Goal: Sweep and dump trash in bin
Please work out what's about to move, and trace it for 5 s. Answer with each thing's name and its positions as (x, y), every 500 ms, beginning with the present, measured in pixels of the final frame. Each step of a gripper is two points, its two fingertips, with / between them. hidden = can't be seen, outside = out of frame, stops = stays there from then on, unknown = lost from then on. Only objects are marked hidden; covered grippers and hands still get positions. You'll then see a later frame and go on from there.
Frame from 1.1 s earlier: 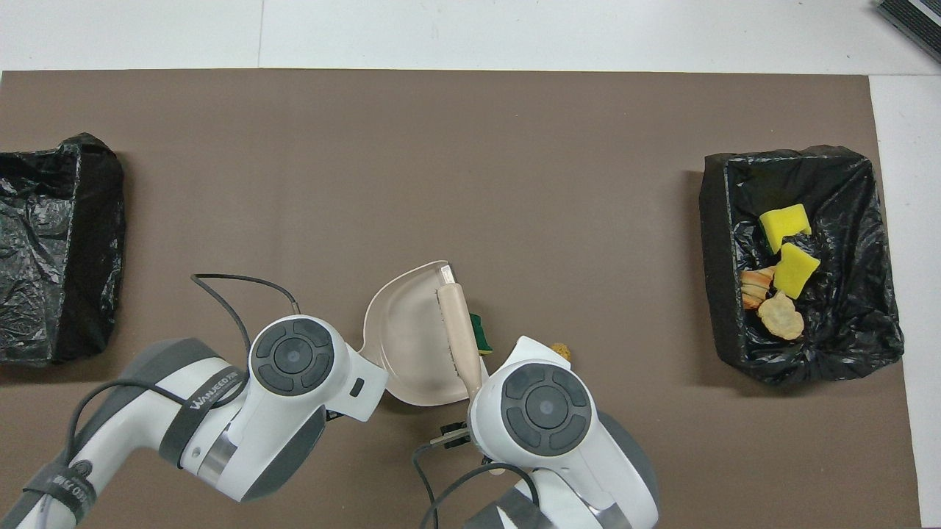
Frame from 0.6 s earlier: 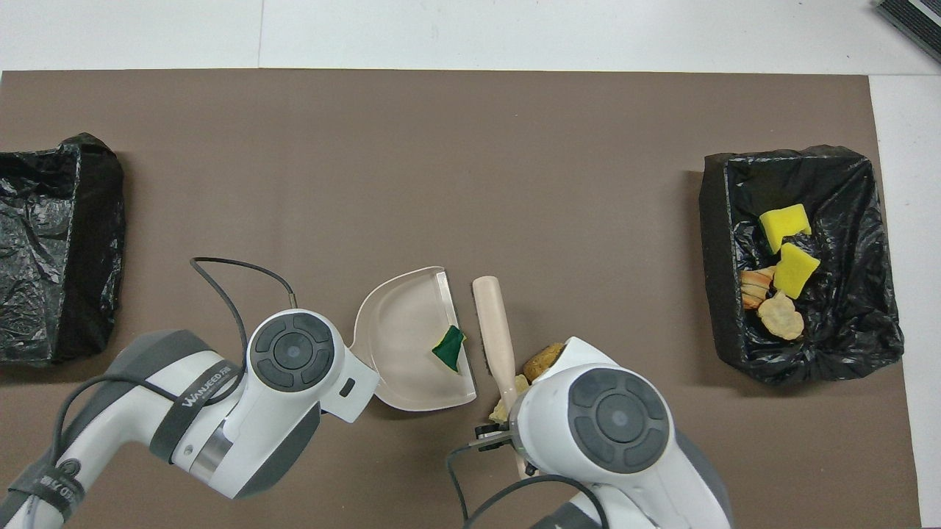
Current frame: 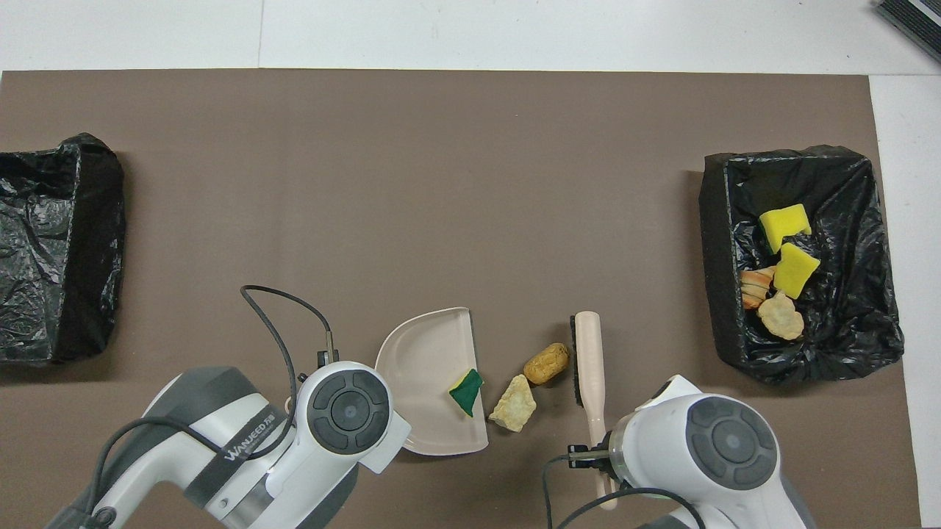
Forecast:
beige dustpan: (416, 385) (430, 392) (434, 391) (425, 379) (398, 356) (346, 320) (261, 267) (152, 244) (39, 250) (7, 250) hidden
beige hand brush: (593, 401) (585, 405) (510, 408) (490, 396) (501, 383) (487, 388) (437, 419) (410, 436) stops
green and yellow sponge piece: (466, 391) (472, 403) (441, 422) (430, 413) (400, 390) (345, 357) (258, 307) (142, 285) (15, 287) hidden hidden
golden brown nugget: (545, 363) (529, 365) (470, 373) (452, 360) (425, 336) (375, 301) (293, 248) (181, 225) (58, 229) hidden (18, 217)
striped croissant piece: (512, 403) (508, 406) (475, 420) (464, 409) (435, 387) (380, 356) (293, 309) (177, 288) (51, 289) hidden hidden
robot's left gripper: (328, 408)/(327, 388) (350, 426)/(347, 406) (354, 423)/(350, 404) (349, 417)/(345, 397) (319, 387)/(316, 368) (249, 346)/(247, 326) (156, 287)/(156, 266) (24, 243)/(25, 221) outside outside outside
robot's right gripper: (609, 457)/(593, 457) (609, 453)/(593, 453) (534, 464)/(519, 466) (507, 453)/(491, 456) (522, 440)/(506, 442) (513, 440)/(497, 441) (443, 481)/(426, 481) (412, 493)/(396, 494) (415, 490)/(399, 490) (419, 484)/(391, 485) (444, 435)/(383, 434)

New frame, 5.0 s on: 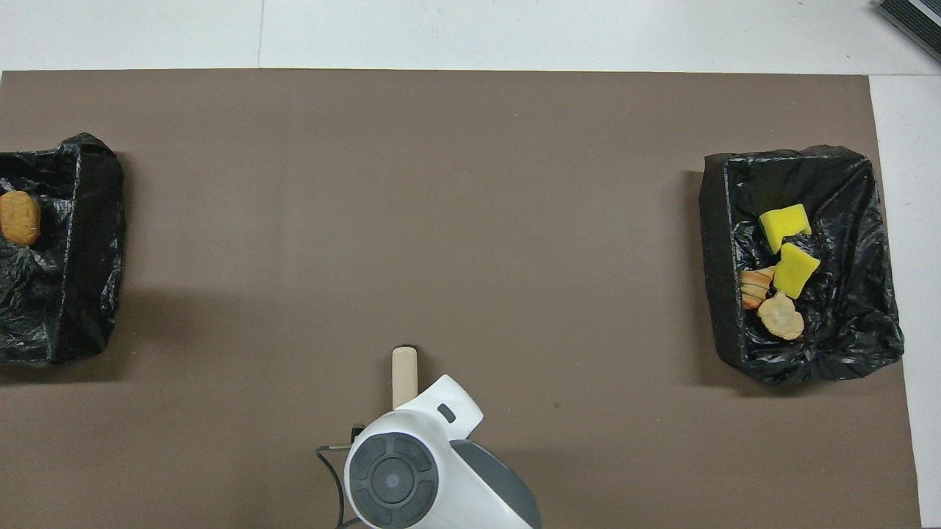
beige dustpan: hidden hidden hidden hidden (102, 224) (267, 205) (387, 203) (428, 211) (431, 219) stops
golden brown nugget: (18, 217) (40, 216) (56, 215) (56, 215) hidden hidden (56, 215) (56, 215) (56, 215) hidden (56, 215)
robot's left gripper: outside outside outside outside outside (193, 277)/(177, 263) (356, 283)/(337, 275) (417, 295)/(394, 289) (360, 246)/(302, 234) (246, 198)/(180, 187) (128, 213)/(48, 210)
robot's right gripper: (446, 431)/(386, 429) (537, 376)/(472, 362) (739, 324)/(661, 310) (885, 256)/(793, 242) (902, 223)/(809, 213) (936, 223)/(843, 217) (906, 251)/(817, 247) (900, 260)/(811, 256) (891, 260)/(802, 257) stops

